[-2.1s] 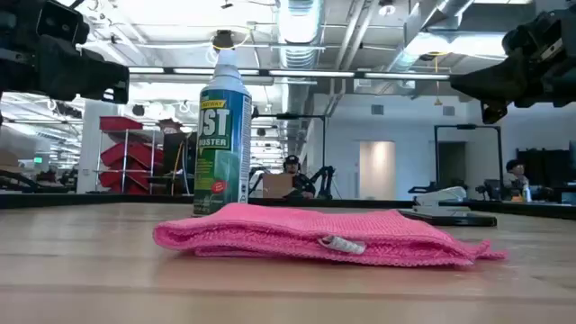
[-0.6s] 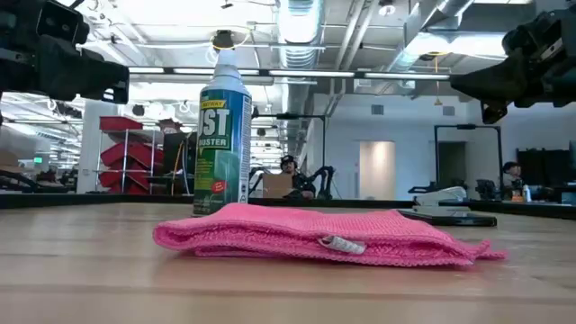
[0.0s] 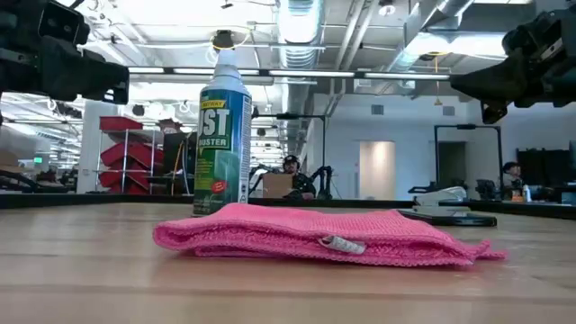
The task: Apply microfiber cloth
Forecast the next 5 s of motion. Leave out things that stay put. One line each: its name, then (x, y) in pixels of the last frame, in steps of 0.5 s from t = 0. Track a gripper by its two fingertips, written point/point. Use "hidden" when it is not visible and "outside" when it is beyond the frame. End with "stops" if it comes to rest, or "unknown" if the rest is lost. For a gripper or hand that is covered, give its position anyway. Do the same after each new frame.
dust remover spray can: (222, 139) (222, 139) (222, 139) (222, 139) (222, 139) (220, 134) (212, 124) (207, 119) stops
pink microfiber cloth: (322, 236) (322, 236) (322, 236) (322, 236) (322, 236) (322, 236) (341, 237) (353, 238) stops
left gripper: (128, 69)/(124, 69) (150, 68)/(146, 65) (173, 105)/(169, 101) (193, 111)/(190, 108) (220, 124)/(217, 121) (226, 119)/(223, 115) (215, 107)/(213, 104) (227, 95)/(224, 92) (258, 82)/(255, 79) (288, 68)/(285, 66) (332, 96)/(330, 93)

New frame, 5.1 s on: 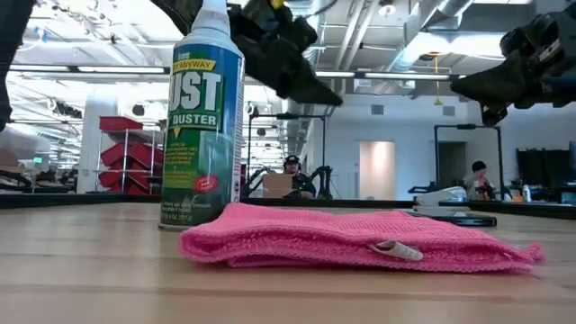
black smartphone: (444, 217) (444, 217) (444, 217) (442, 217) (429, 217) (406, 215) (382, 214) (368, 214) (355, 214) (347, 214) (347, 214)
left gripper: (342, 103)/(340, 100) (381, 123)/(379, 120) (419, 175)/(417, 171) (451, 208)/(449, 204) (437, 212)/(439, 208) (415, 212)/(418, 208) (388, 211)/(391, 207) (322, 150)/(322, 146) (256, 89)/(254, 85) (216, 74)/(213, 70) (216, 128)/(214, 124)
right gripper: (451, 87)/(454, 84) (451, 87)/(454, 84) (450, 88)/(453, 85) (450, 88)/(453, 85) (450, 88)/(453, 85) (450, 88)/(453, 85) (450, 88)/(453, 85) (442, 96)/(445, 93) (434, 104)/(437, 101) (423, 123)/(425, 120) (408, 160)/(407, 156)

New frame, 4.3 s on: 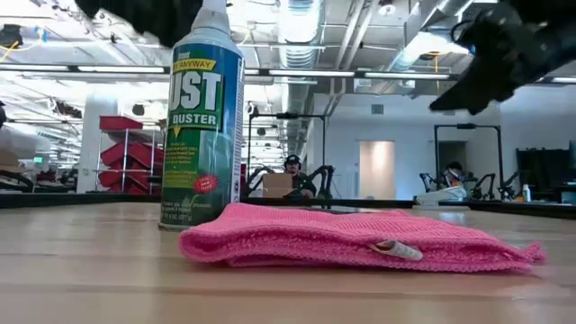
black smartphone: (347, 214) (347, 214) (347, 214) (347, 214) (347, 214) (347, 214) (331, 213) stops
left gripper: (216, 52)/(213, 49) (216, 106)/(214, 103) (216, 160)/(214, 157) (237, 180)/(227, 181) (263, 191)/(243, 197) (282, 195)/(257, 208) (280, 194)/(260, 209) (284, 187)/(273, 208) (284, 188)/(273, 208) (310, 190)/(301, 204) (310, 195)/(301, 210)
right gripper: (429, 109)/(432, 105) (414, 145)/(414, 142) (398, 182)/(397, 178) (399, 197)/(396, 193) (403, 207)/(400, 203) (384, 213)/(382, 210) (352, 214)/(349, 212) stops

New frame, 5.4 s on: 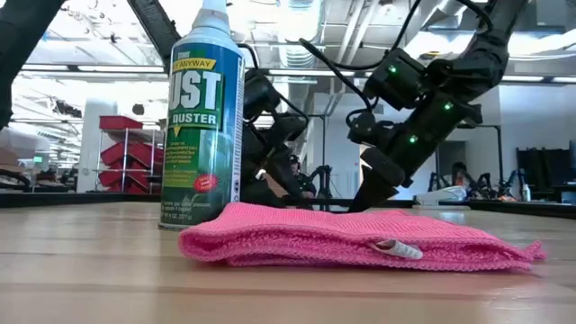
black smartphone: (324, 212) (317, 212) (297, 206) (302, 193) (306, 170) (308, 147) (303, 148) (291, 122) (251, 83) (213, 63) (182, 79)
left gripper: (303, 200)/(292, 212) (303, 200)/(292, 212) (303, 200)/(293, 210) (308, 189)/(300, 196) (313, 167)/(306, 172) (315, 144)/(309, 146) (311, 148)/(305, 149) (296, 123)/(292, 121) (253, 86)/(248, 84) (214, 67)/(211, 64) (184, 83)/(181, 79)
right gripper: (348, 214)/(346, 212) (341, 212)/(339, 208) (321, 213)/(319, 210) (339, 211)/(337, 207) (345, 191)/(343, 187) (342, 164)/(339, 160) (330, 154)/(328, 150) (325, 118)/(323, 114) (336, 76)/(334, 72) (334, 61)/(332, 57) (316, 33)/(316, 29)

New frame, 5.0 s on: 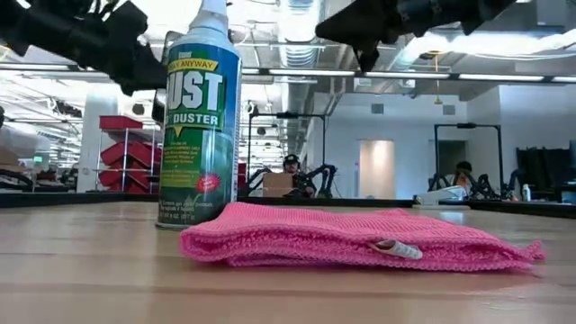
right gripper: (316, 33)/(316, 29) (268, 13)/(268, 8) (248, 7)/(249, 5) (228, 2)/(229, 1) (216, 2)/(218, 0) (211, 5)/(213, 1) (208, 6)/(210, 1) (211, 1)/(213, 0) (207, 1)/(209, 0) (203, 4)/(205, 0) (203, 7)/(205, 2)

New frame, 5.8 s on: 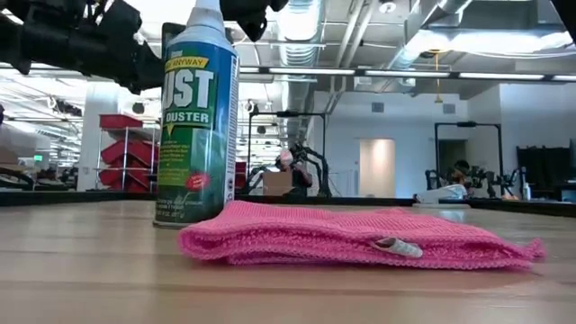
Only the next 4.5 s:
dust remover spray can: (198, 116) (198, 116) (190, 116) stops
black smartphone: (189, 71) (191, 74) (195, 76) (189, 74) (187, 75) (202, 76) (217, 78) (225, 78) stops
left gripper: (191, 76)/(187, 73) (193, 79)/(189, 76) (197, 81)/(193, 77) (191, 78)/(187, 75) (189, 79)/(185, 76) (203, 82)/(200, 78) (218, 82)/(214, 79) (226, 83)/(222, 79) stops
right gripper: (203, 11)/(205, 5) (203, 11)/(205, 5) (194, 13)/(196, 7) (220, 4)/(222, 2) (265, 10)/(267, 6) (321, 52)/(321, 47) (359, 103)/(356, 98) (370, 145)/(365, 140) (360, 179)/(353, 174) (366, 206)/(358, 202)

